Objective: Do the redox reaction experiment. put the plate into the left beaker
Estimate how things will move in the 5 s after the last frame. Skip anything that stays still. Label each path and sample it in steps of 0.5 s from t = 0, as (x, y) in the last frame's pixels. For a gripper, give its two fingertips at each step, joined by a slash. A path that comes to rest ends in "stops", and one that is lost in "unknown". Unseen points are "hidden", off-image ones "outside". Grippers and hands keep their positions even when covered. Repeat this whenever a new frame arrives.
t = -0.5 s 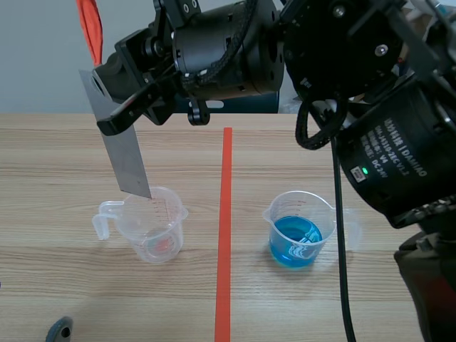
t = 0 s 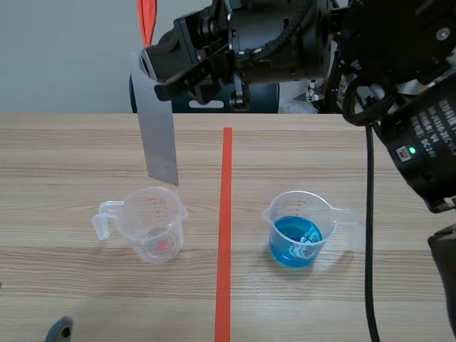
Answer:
metal plate with red tag: (156, 118) (213, 110) (269, 102) (255, 104) (192, 113) (129, 123) (120, 139) (138, 167) (142, 179) (145, 192) (149, 202)
robot's right gripper: (149, 61)/(151, 60) (203, 79)/(204, 78) (290, 50)/(290, 50) (276, 33)/(277, 32) (202, 57)/(203, 56) (115, 65)/(116, 64) (104, 87)/(105, 86) (129, 123)/(131, 122) (132, 162)/(133, 160) (142, 173)/(143, 171) (136, 190)/(151, 170)

